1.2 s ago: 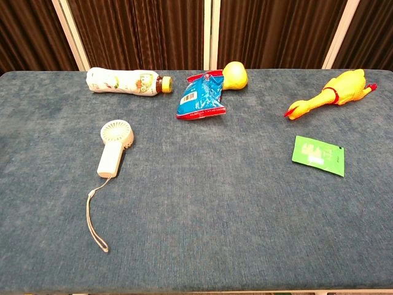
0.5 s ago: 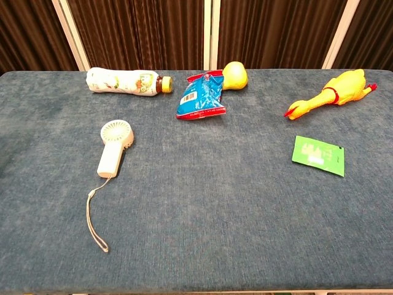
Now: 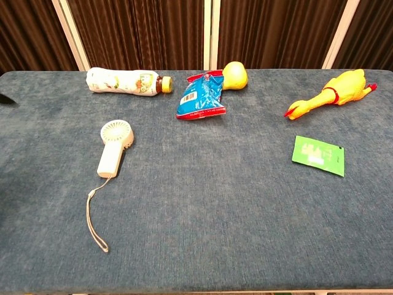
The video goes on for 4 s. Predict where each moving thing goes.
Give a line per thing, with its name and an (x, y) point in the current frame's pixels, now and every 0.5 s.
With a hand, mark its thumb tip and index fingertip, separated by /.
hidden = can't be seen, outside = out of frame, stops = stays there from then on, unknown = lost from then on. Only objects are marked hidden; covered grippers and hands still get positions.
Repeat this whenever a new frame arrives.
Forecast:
five-fingered robot hand: (0, 151)/(16, 103) (38, 178)/(73, 135) (78, 185)/(111, 147) (86, 182)/(117, 146) (84, 179)/(114, 144) (84, 180)/(113, 145) (85, 181)/(114, 146) (79, 162)/(109, 123) outside

